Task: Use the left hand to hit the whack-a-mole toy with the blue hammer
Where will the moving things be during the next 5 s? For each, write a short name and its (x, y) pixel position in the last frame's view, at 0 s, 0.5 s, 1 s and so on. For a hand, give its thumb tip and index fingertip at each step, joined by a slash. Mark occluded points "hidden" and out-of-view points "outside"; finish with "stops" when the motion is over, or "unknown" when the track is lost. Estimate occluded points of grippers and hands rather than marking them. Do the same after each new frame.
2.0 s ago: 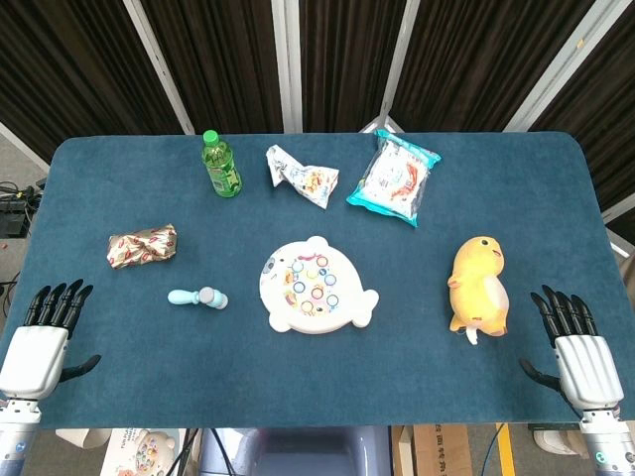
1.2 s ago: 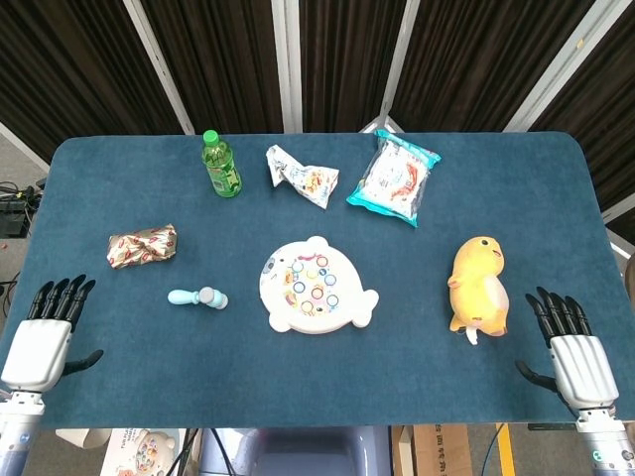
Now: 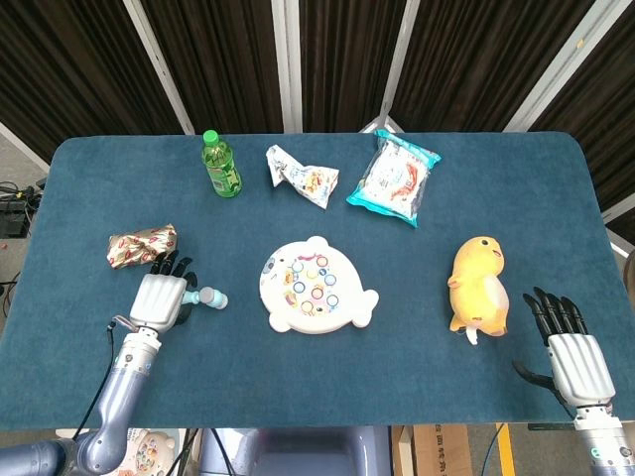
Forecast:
light blue toy hammer: (200, 297) (200, 297) (200, 297) (200, 297) (200, 297) (203, 290) (209, 279) (237, 259) (270, 246) (279, 251) (285, 254)
left robot hand: (192, 276)/(189, 259) (203, 278)/(200, 263) (202, 277)/(198, 262) (203, 278)/(200, 262) (204, 278)/(200, 267) (205, 286)/(205, 274) (210, 279)/(213, 266) (238, 262)/(245, 247) (272, 249)/(281, 232) (282, 253)/(291, 238) (288, 256)/(298, 240)

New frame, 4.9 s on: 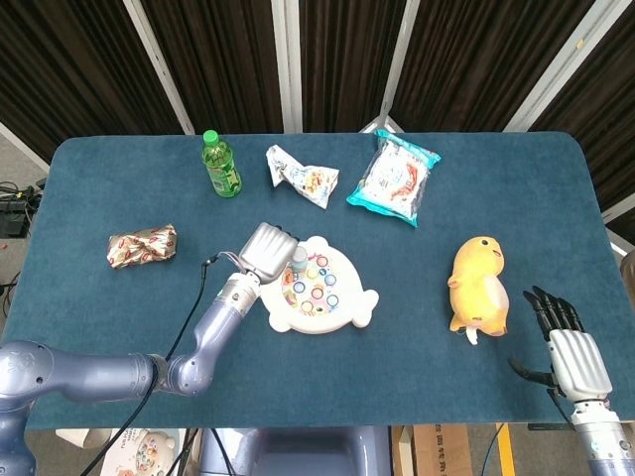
light blue toy hammer: (286, 254) (284, 255) (291, 255) (299, 258) (299, 261) (295, 258) (253, 272) (209, 288) (197, 295) stops
left robot hand: (289, 256)/(299, 240) (286, 257)/(296, 241) (294, 258)/(304, 241) (302, 261)/(312, 244) (302, 264)/(312, 247) (298, 261)/(308, 244) (255, 274)/(265, 258) (209, 291)/(219, 275) (197, 297)/(205, 282) (196, 300)/(204, 286) (194, 304)/(203, 286)

